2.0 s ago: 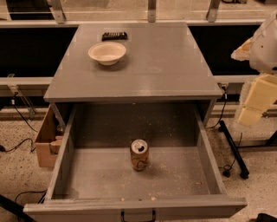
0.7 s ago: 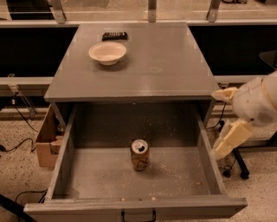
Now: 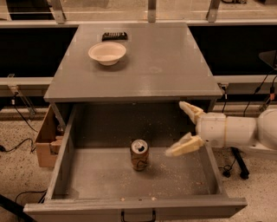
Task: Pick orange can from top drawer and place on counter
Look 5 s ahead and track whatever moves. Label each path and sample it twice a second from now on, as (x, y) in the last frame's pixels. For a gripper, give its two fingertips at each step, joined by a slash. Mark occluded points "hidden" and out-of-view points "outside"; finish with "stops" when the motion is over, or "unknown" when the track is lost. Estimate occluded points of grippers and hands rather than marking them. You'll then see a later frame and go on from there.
orange can: (139, 155) (139, 155) (139, 155) (139, 155) (139, 155) (139, 155) (139, 155) (139, 155) (142, 149) (148, 139) (160, 109)
white robot gripper with yellow fingers: (167, 153)/(180, 104) (157, 156)/(169, 105) (148, 159)/(159, 106) (140, 162)/(151, 107) (137, 164)/(148, 110) (134, 170)/(144, 120) (132, 171)/(141, 127) (129, 159)/(135, 137) (132, 150)/(138, 130) (136, 137)/(144, 118) (145, 103)/(156, 84)

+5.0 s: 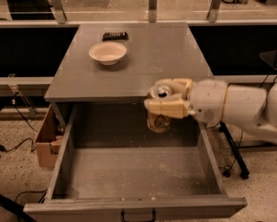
orange can: (160, 109) (167, 63) (169, 30) (171, 36) (173, 42) (171, 49) stops
white robot gripper with yellow fingers: (145, 103)/(156, 84) (151, 52)/(165, 35) (153, 17)/(170, 3) (157, 24)/(173, 13) (161, 31)/(177, 22) (161, 39)/(176, 31) (159, 42)/(176, 35) (159, 42)/(176, 35) (156, 46)/(185, 35) (152, 49)/(193, 35) outside

